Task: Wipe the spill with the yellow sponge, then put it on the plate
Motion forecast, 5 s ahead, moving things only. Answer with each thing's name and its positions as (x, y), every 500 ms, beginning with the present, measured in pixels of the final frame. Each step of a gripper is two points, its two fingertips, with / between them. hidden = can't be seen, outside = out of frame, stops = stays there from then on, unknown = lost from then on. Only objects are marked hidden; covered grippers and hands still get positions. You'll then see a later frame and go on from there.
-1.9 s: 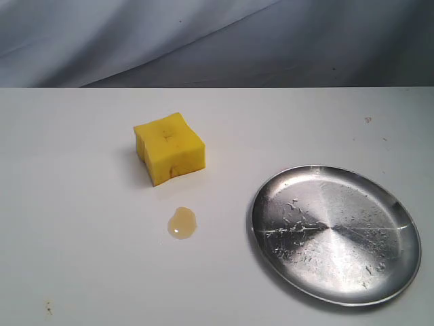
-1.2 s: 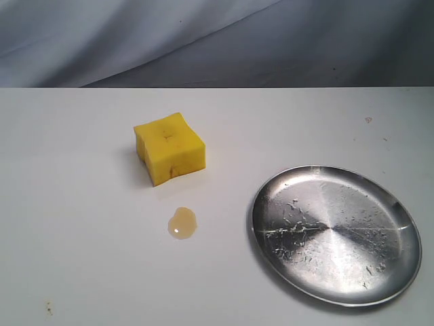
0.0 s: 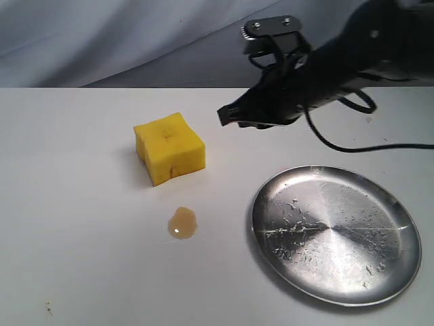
yellow sponge: (170, 148) (170, 148) (170, 149) (183, 205) (176, 224) (165, 220) (162, 234) (159, 255) (192, 201) (216, 153) (181, 181)
robot's right gripper: (240, 120)/(243, 119) (176, 130)/(213, 126) (181, 146)/(184, 147) (173, 184)/(176, 183) (184, 228)/(187, 227) (196, 174)/(199, 174) (212, 176)/(214, 175) (170, 254)/(173, 252) (215, 210)/(217, 209) (224, 153)/(226, 153) (168, 191)/(170, 190)

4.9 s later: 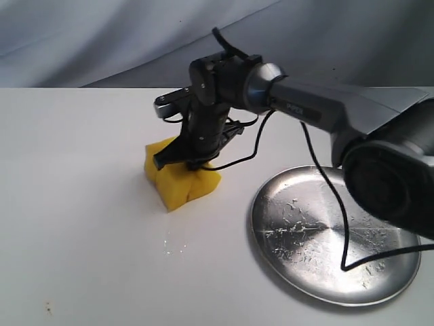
yellow sponge: (182, 173) (176, 217) (213, 158) (248, 91) (299, 136) (344, 200) (353, 226) stops
robot's right gripper: (187, 174)/(189, 173) (178, 242)/(180, 240) (237, 161)/(239, 161) (253, 79)/(256, 78) (320, 128)/(323, 127) (350, 197)/(364, 197) (345, 209)/(394, 206) (402, 165)/(403, 165) (413, 208)/(413, 208) outside outside

